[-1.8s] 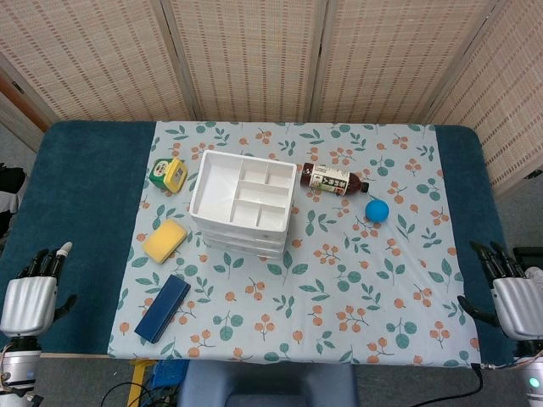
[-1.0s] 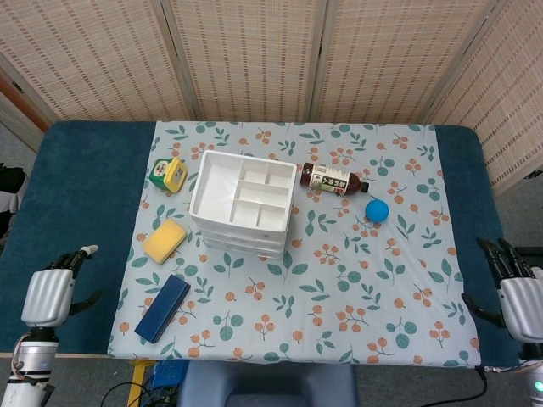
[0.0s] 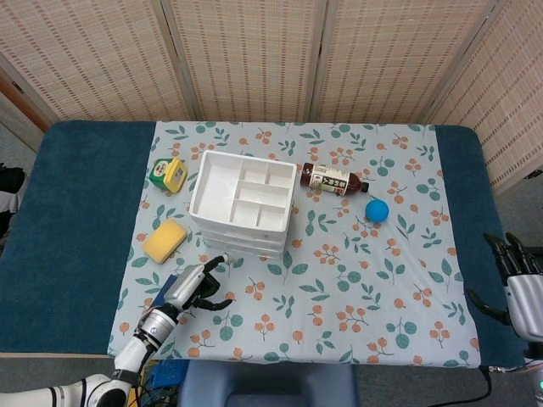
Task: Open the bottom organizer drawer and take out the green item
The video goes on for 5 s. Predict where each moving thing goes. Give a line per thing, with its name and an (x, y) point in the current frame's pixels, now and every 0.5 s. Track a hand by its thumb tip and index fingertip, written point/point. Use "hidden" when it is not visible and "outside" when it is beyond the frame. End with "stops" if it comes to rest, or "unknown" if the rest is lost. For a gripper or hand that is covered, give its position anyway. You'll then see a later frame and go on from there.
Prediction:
left robot hand: (232, 300)/(227, 256) (247, 289)/(236, 249) (255, 282)/(239, 246) (256, 276)/(240, 246) (258, 271)/(242, 246) (257, 268)/(242, 246) (256, 272)/(242, 250) (244, 283)/(227, 256) (229, 292)/(212, 261) (216, 293)/(205, 255) (221, 289)/(216, 245)
right robot hand: (467, 290)/(484, 234) (471, 291)/(487, 235) (473, 293)/(490, 236) (476, 293)/(494, 237) (478, 293)/(496, 237) (478, 293)/(497, 237) (478, 294)/(496, 238) (476, 294)/(494, 238) (475, 294)/(492, 238) (476, 292)/(495, 235) (481, 290)/(501, 234)

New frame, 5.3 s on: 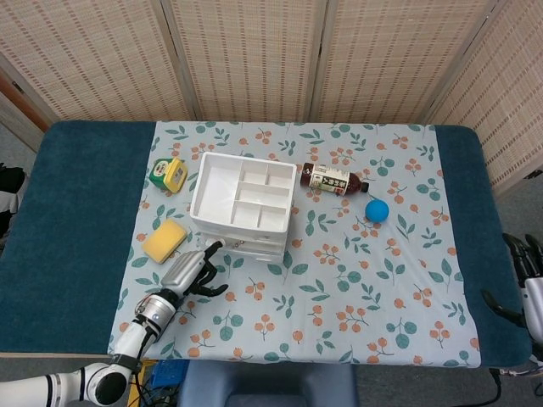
clear plastic drawer: (245, 231) (244, 236) (242, 247) (241, 259) stops
small green keychain: hidden (266, 242) (265, 249) (264, 259) stops
left robot hand: (227, 286)/(224, 242) (231, 287)/(232, 249) (229, 296)/(233, 261) (225, 308)/(231, 273) (222, 308)/(230, 271) (217, 290)/(227, 257) (212, 278)/(231, 250) (216, 282)/(244, 253) (227, 283)/(258, 257) (239, 280)/(268, 260) (242, 280)/(272, 261)

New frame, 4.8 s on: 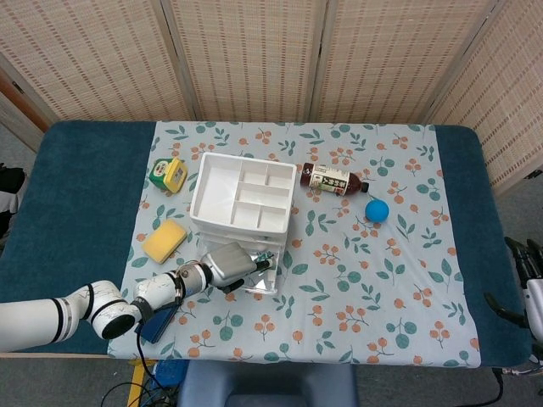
small green keychain: (263, 262) (260, 262) (251, 264) (246, 266) (247, 266) (247, 264) (247, 263) (249, 263) (249, 264) hidden hidden
left robot hand: (243, 282)/(272, 263) (241, 278)/(271, 259) (234, 275)/(260, 255) (231, 272)/(256, 254) (239, 271)/(260, 256) (245, 273)/(261, 261) (246, 273)/(260, 265) (247, 272)/(264, 266) (248, 270)/(262, 266) stops

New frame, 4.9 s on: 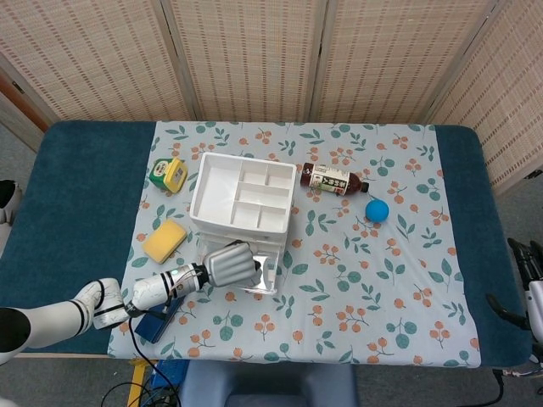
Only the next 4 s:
small green keychain: hidden hidden hidden hidden hidden hidden (148, 261) (150, 270) (152, 279)
left robot hand: (247, 269)/(259, 265) (245, 269)/(256, 266) (243, 267)/(255, 264) (236, 261)/(247, 257) (212, 252)/(223, 247) (167, 252)/(176, 240) (154, 257)/(162, 242) (130, 264)/(135, 233) (106, 270)/(109, 222)
right robot hand: (487, 295)/(508, 238) (487, 294)/(508, 238) (487, 294)/(508, 238) (486, 294)/(507, 238) (484, 292)/(505, 236) (480, 290)/(500, 234) (479, 292)/(498, 235) (473, 293)/(490, 236) (468, 293)/(482, 236)

